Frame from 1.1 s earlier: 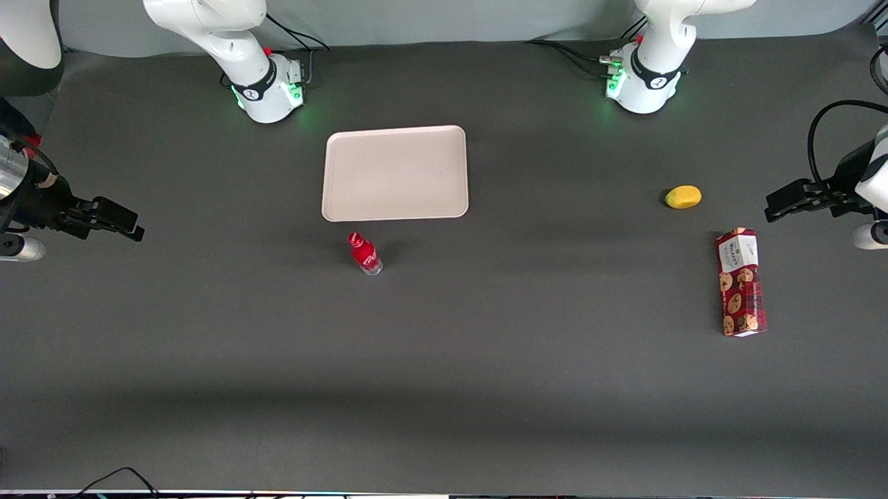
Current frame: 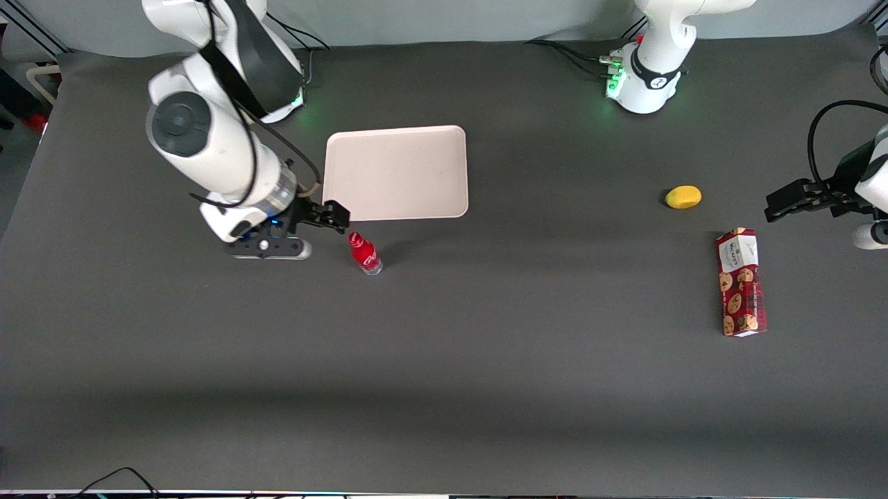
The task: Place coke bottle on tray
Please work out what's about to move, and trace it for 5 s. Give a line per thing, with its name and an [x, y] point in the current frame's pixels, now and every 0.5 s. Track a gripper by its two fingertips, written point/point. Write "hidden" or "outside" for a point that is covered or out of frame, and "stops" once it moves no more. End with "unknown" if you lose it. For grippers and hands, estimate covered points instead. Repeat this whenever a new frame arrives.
red coke bottle: [365, 254] [365, 254] [365, 254] [365, 254] [365, 254] [365, 254] [347, 245] [341, 223] [336, 200] [331, 177] [334, 173]
gripper: [296, 229]/[341, 229] [323, 236]/[365, 236] [336, 238]/[375, 240] [340, 241]/[378, 243] [345, 244]/[376, 245] [354, 246]/[368, 246] [335, 234]/[351, 235] [316, 171]/[333, 171] [299, 139]/[315, 138] [313, 157]/[328, 155] [320, 162]/[334, 160]

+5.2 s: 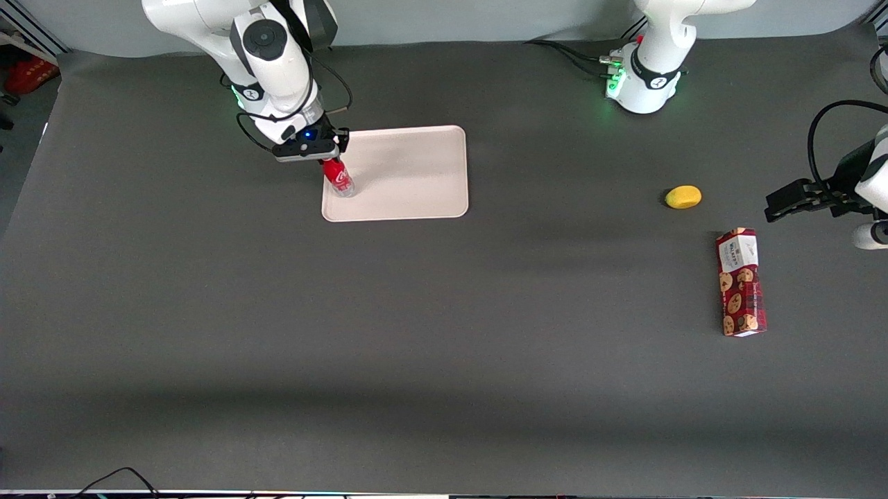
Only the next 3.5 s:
gripper: [323, 161]/[336, 160] [326, 160]/[340, 158] [322, 161]/[347, 158] [318, 161]/[354, 156] [289, 163]/[328, 158] [162, 171]/[206, 165] [95, 209]/[144, 206] [80, 217]/[133, 216]

